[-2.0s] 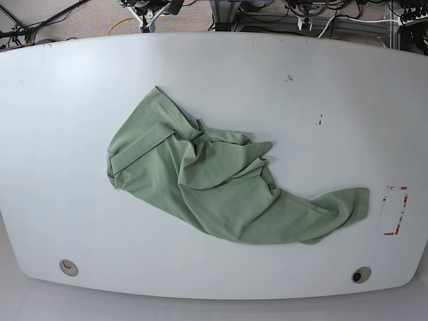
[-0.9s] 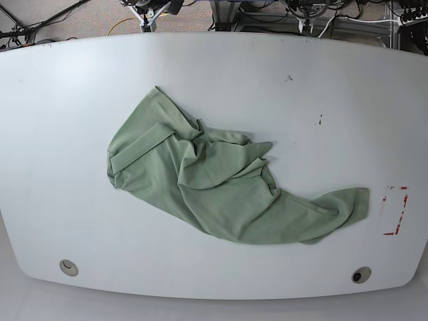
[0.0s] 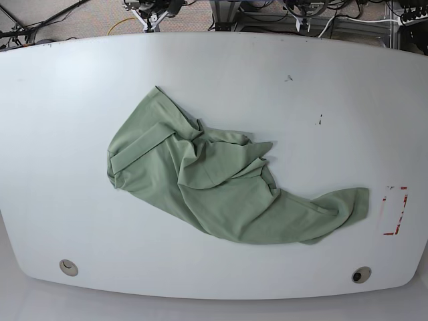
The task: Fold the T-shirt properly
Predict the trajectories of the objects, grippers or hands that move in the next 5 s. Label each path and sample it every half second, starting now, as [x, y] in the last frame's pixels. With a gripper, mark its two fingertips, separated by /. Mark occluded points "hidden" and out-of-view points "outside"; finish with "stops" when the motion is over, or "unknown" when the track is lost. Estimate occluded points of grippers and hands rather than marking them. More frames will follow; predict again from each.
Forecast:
robot's left gripper: [300, 7]/[292, 7] [300, 7]/[292, 7] outside outside outside [356, 7]/[332, 2] [381, 31]/[355, 29] [379, 47]/[354, 46] [380, 53]/[354, 53] [379, 75]/[353, 76] [378, 82]/[351, 80]
robot's right gripper: [172, 15]/[162, 15] [172, 16]/[162, 16] [169, 9]/[160, 9] outside outside outside [150, 24]/[131, 24] [152, 70]/[132, 72] [171, 112]/[151, 120] [192, 137]/[174, 147] [198, 144]/[181, 153]

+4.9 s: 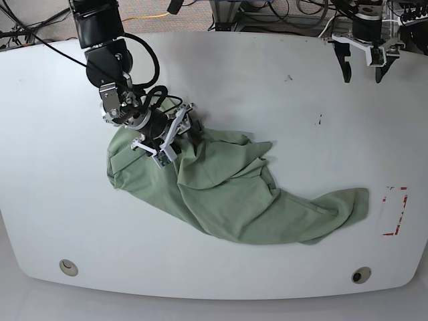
green T-shirt: [217, 179] [217, 179] [217, 179] [216, 179] [216, 179] [215, 178] [214, 176] [212, 174] [209, 179] [208, 198] [208, 214]
robot's left gripper: [379, 82]/[352, 82] [374, 91]/[347, 90] [383, 128]/[358, 133] [392, 176]/[370, 185] [391, 189]/[372, 199] [380, 196]/[362, 205] [366, 202]/[358, 205] [364, 205]/[363, 205] [386, 213]/[385, 213] [395, 254]/[394, 254] [424, 315]/[424, 315]
robot's right gripper: [196, 142]/[179, 151] [195, 155]/[184, 161] [186, 162]/[185, 162] [176, 156]/[175, 157] [175, 158]/[174, 159] [174, 158]/[173, 158] [174, 158]/[173, 159] [150, 168]/[149, 168] [113, 181]/[112, 182] [95, 231]/[94, 231] [68, 304]/[67, 305]

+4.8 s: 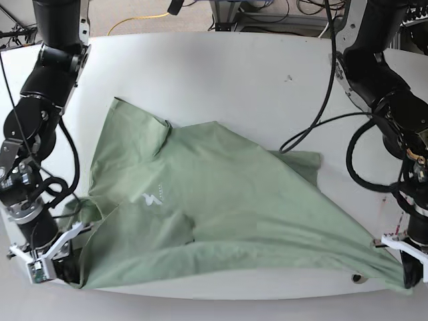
green T-shirt: [207, 210] [210, 221] [212, 232] [215, 227] [224, 184] [231, 158] [232, 152] [230, 151] stops
robot's left gripper: [411, 286]/[410, 286] outside outside [412, 249]/[411, 249] [388, 159]/[388, 159] [399, 114]/[398, 114] [405, 113]/[404, 113] [391, 115]/[391, 115] [386, 117]/[385, 117] [383, 122]/[383, 121] [386, 119]/[385, 119]
robot's right gripper: [79, 276]/[77, 277] outside outside [79, 249]/[78, 249] [108, 166]/[107, 167] [126, 108]/[125, 108] [120, 96]/[119, 96] [116, 114]/[94, 115] [118, 77]/[100, 76] [134, 75]/[114, 75] [153, 83]/[135, 84]

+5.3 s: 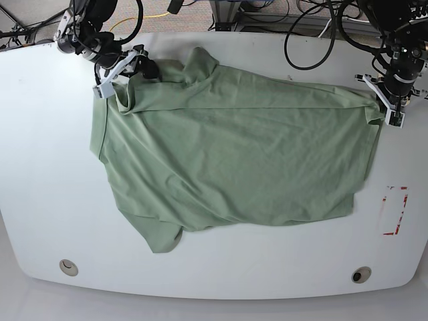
green T-shirt: [229, 149] [228, 145] [227, 140] [227, 138] [227, 137] [227, 137] [226, 136] [224, 137] [223, 144] [222, 153] [220, 159]
robot's left gripper: [387, 119]/[386, 118] [386, 119]/[385, 119] [386, 115]/[386, 115] [386, 115]/[386, 115] [386, 115]/[386, 115] [386, 115]/[385, 115] [377, 93]/[377, 92] [389, 126]/[389, 126] [393, 155]/[393, 154] [379, 179]/[378, 179] [374, 193]/[373, 193]
robot's right gripper: [153, 77]/[141, 77] [141, 61]/[140, 61] [144, 37]/[137, 38] [146, 62]/[123, 65] [143, 59]/[134, 59] [138, 48]/[138, 48] [141, 49]/[140, 49] [127, 63]/[126, 63] [124, 91]/[124, 92] [117, 106]/[117, 106] [108, 124]/[108, 124]

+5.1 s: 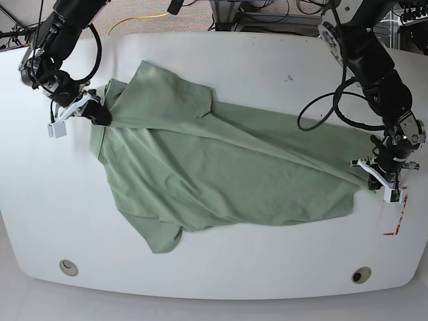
robot's left gripper: [376, 195]/[375, 195] [369, 194]/[357, 192] [384, 195]/[362, 192] [385, 184]/[363, 178] [385, 181]/[363, 175] [384, 178]/[363, 172] [384, 178]/[363, 173] [384, 178]/[362, 173] [384, 178]/[363, 172] [383, 174]/[362, 169] [383, 174]/[362, 169]
robot's right gripper: [106, 125]/[105, 125] [110, 124]/[96, 122] [116, 90]/[102, 91] [142, 77]/[127, 79] [151, 81]/[134, 83] [150, 80]/[133, 82] [148, 71]/[131, 73] [161, 81]/[146, 83] [156, 87]/[155, 87] [149, 120]/[148, 121] [130, 149]/[129, 150]

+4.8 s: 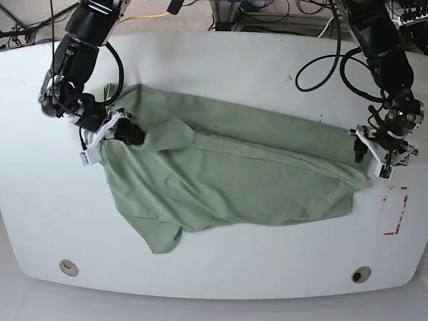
green T-shirt: [221, 165] [221, 165] [221, 165] [221, 164] [221, 164] [223, 159] [228, 140] [229, 123] [229, 115] stops
robot's left gripper: [383, 174]/[362, 168] [384, 174]/[362, 168] [384, 176]/[362, 171] [392, 173]/[372, 174] [385, 169]/[366, 170] [374, 159]/[373, 159] [383, 117]/[382, 117] [385, 88]/[384, 88] [388, 86]/[375, 81] [404, 111]/[381, 104] [413, 147]/[390, 143]
robot's right gripper: [141, 142]/[140, 142] [120, 143]/[107, 144] [113, 114]/[96, 117] [119, 99]/[100, 100] [114, 100]/[111, 100] [108, 100]/[105, 101] [98, 91]/[98, 91] [98, 68]/[98, 68] [104, 65]/[92, 70] [111, 104]/[90, 111] [123, 151]/[105, 156]

